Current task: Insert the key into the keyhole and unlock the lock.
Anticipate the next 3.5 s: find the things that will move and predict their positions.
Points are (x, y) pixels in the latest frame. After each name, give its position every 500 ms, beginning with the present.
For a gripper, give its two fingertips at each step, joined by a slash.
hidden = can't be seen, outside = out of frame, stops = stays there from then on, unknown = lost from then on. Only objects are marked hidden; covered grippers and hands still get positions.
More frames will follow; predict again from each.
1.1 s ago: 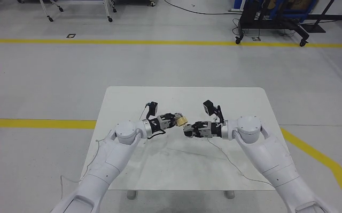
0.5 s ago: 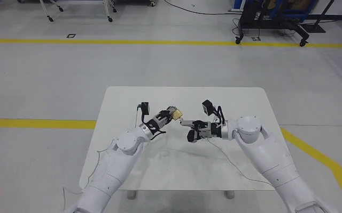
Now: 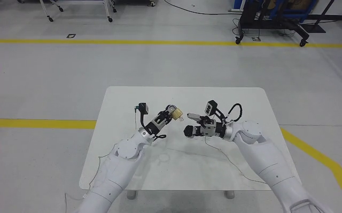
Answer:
brass padlock: (175, 112) (175, 112) (175, 112) (177, 113) (176, 114) (176, 119) (182, 127) (186, 134)
small key with ring: (181, 118) (181, 118) (182, 117) (184, 118) (181, 120) (177, 127) (184, 134) (189, 140)
robot's left gripper: (176, 106)/(176, 106) (176, 106)/(176, 106) (176, 106)/(176, 106) (177, 107)/(177, 107) (175, 106)/(175, 106) (182, 116)/(182, 116) (183, 130)/(190, 124) (174, 126)/(186, 114)
robot's right gripper: (189, 113)/(185, 132) (182, 116)/(181, 122) (181, 117)/(181, 118) (186, 116)/(186, 117) (185, 113)/(183, 121) (222, 96)/(210, 117) (223, 96)/(211, 116) (227, 93)/(215, 113)

